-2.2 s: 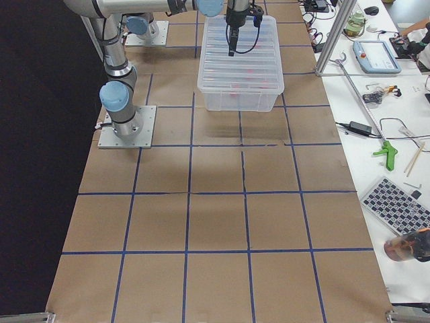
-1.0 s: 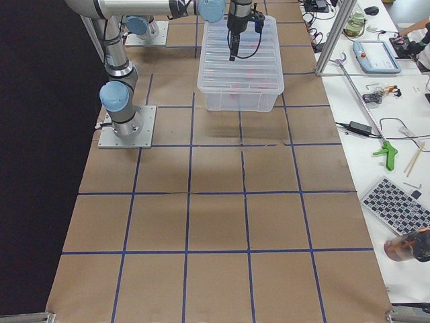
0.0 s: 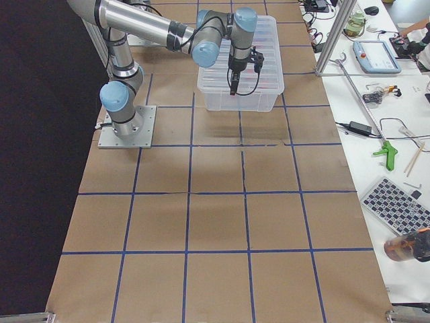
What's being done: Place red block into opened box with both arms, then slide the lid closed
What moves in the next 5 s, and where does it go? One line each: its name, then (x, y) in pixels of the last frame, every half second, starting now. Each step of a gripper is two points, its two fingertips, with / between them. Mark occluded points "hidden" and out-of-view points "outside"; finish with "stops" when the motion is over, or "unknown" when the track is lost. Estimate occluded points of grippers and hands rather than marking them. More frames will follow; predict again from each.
clear plastic lid: (241, 53) (241, 54) (241, 56) (241, 59) (241, 64) (241, 68) (241, 73) (241, 78) (241, 81) stops
robot's left gripper: outside outside outside outside outside outside outside outside outside outside/(229, 2) (241, 15)/(228, 17)
robot's right gripper: (234, 80)/(232, 94) (230, 87)/(228, 101) (230, 89)/(228, 103) (230, 96)/(229, 110) (229, 102)/(229, 117) (229, 106)/(228, 121) (228, 113)/(229, 128) (228, 120)/(229, 136) (226, 125)/(228, 142) (227, 124)/(228, 140) (235, 109)/(235, 125)

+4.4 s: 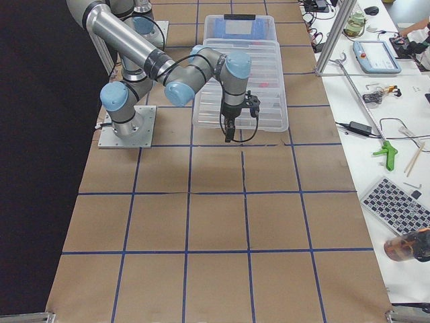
robot's left gripper: outside (241, 11)/(227, 14) (241, 22)/(228, 23) (240, 28)/(228, 28) (239, 29)/(229, 29) (237, 22)/(232, 22) (238, 9)/(233, 9) (238, 6)/(232, 7) (240, 16)/(234, 17) (241, 32)/(235, 33) (240, 46)/(235, 47)
robot's right gripper: (227, 125)/(228, 141) (232, 115)/(232, 131) (240, 85)/(239, 100) (241, 53)/(239, 67) (239, 41)/(237, 55) (238, 38)/(236, 53) stops

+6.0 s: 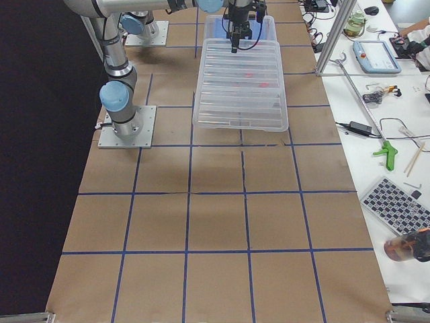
robot's left gripper: (244, 47)/(231, 48) (244, 32)/(230, 33) (240, 12)/(225, 11) (236, 2)/(222, 4) outside outside stops
robot's right gripper: (235, 39)/(234, 52) (236, 39)/(234, 53) (238, 53)/(239, 67) (236, 84)/(237, 100) (230, 116)/(231, 133) (229, 133)/(229, 151) (227, 136)/(225, 153) (226, 134)/(223, 151) (227, 130)/(224, 148) (229, 126)/(227, 143) (230, 120)/(229, 137)

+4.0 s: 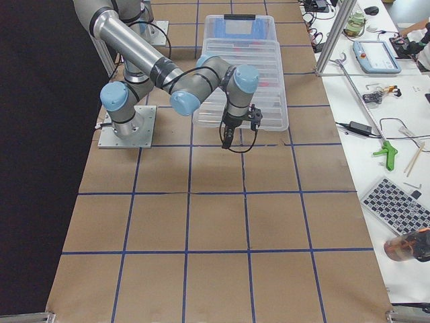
clear plastic lid: (241, 83) (242, 80) (242, 76) (242, 73) (242, 69) (241, 66) (241, 63) (241, 61) stops
robot's right gripper: (227, 130)/(224, 147) (229, 125)/(227, 143) (230, 120)/(229, 137) (230, 115)/(230, 131) (228, 109)/(227, 125) (225, 106)/(224, 122) (225, 101)/(224, 117) (225, 99)/(224, 115) (226, 96)/(224, 112) (226, 93)/(225, 109) (227, 87)/(226, 103)

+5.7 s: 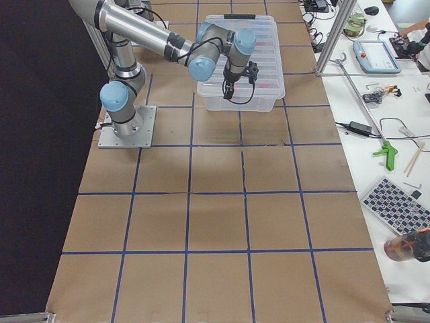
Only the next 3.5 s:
robot's right gripper: (226, 80)/(226, 97) (226, 76)/(225, 93) (226, 74)/(225, 91) (228, 74)/(228, 91) (238, 67)/(238, 83) (243, 51)/(241, 66) (245, 42)/(243, 56) (244, 41)/(242, 54)

